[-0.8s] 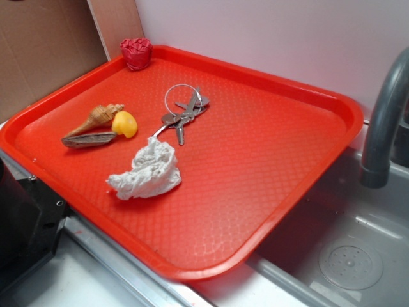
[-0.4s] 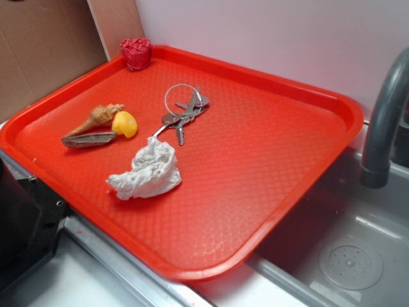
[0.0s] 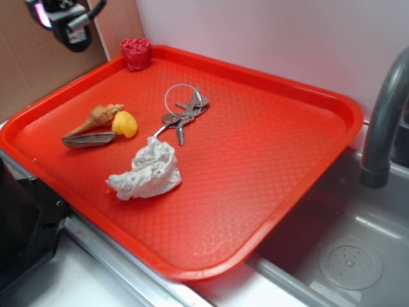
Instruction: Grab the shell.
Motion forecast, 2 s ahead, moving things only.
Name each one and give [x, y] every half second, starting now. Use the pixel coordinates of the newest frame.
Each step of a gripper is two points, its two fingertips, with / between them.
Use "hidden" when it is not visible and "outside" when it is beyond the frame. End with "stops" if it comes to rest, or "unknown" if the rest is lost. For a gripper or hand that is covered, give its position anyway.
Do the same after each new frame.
tan spiral seashell: [96, 118] [96, 118] [96, 118] [91, 113] [70, 93]
brown piece of driftwood: [88, 139] [88, 139] [88, 139] [78, 139] [75, 141]
yellow rubber duck: [125, 124] [125, 124] [125, 124] [130, 118] [130, 114]
robot's right gripper: [58, 31]/[83, 47] [84, 69]/[98, 87] [98, 99]/[107, 122] [108, 112]/[116, 134] [90, 97]/[102, 113]

